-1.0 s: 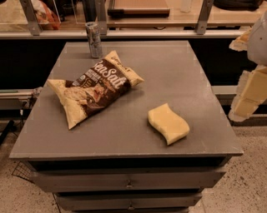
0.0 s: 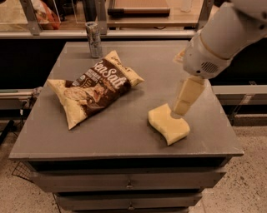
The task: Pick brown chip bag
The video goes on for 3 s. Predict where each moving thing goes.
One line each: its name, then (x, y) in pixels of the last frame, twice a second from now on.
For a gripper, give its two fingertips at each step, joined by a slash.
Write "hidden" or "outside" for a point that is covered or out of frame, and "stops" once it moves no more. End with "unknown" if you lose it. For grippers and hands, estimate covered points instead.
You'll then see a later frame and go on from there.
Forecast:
brown chip bag: (93, 89) (93, 89) (93, 89) (93, 88) (92, 87) (92, 77) (92, 66)
robot gripper: (176, 116)/(176, 104) (150, 106)/(151, 96) (124, 97)/(125, 88) (114, 92)/(117, 86) (108, 84)/(114, 85) (108, 68)/(115, 71) (108, 51)/(116, 57)

